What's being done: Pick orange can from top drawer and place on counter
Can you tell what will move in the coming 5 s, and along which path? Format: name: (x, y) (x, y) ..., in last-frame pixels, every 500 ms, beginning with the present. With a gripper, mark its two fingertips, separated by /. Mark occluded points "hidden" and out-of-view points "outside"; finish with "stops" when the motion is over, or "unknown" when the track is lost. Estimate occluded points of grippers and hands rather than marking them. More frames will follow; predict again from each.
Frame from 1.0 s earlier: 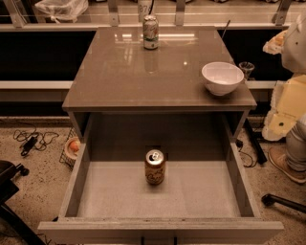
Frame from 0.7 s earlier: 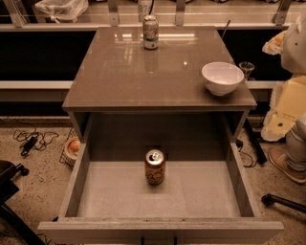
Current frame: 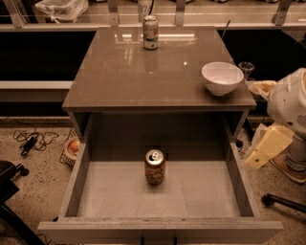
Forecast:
orange can: (155, 167) (155, 167) (155, 167) (155, 167) (155, 167) (155, 167) (155, 167) (154, 166) (151, 157) (141, 116) (131, 75)
robot gripper: (246, 163)/(247, 85) (218, 170)/(231, 101) (202, 166)/(220, 104) (193, 169)/(211, 109) (170, 175)/(185, 122) (160, 181)/(172, 129) (149, 180)/(159, 138) (145, 172)/(150, 145) (138, 160)/(143, 139) (125, 117)/(133, 96) (112, 74)/(123, 53)

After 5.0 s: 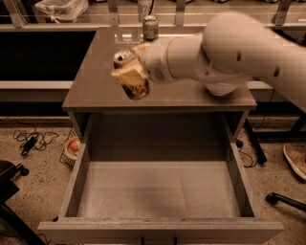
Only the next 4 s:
orange can: (131, 75) (127, 62) (123, 48) (124, 43) (135, 53) (136, 55) (137, 57) stops
robot gripper: (112, 74)/(123, 53) (109, 59)/(120, 41) (106, 44)/(118, 29) (108, 38)/(120, 25) (122, 48)/(133, 37) (123, 51)/(134, 39) (124, 53)/(135, 42) (124, 56)/(135, 44) (121, 57)/(136, 44)

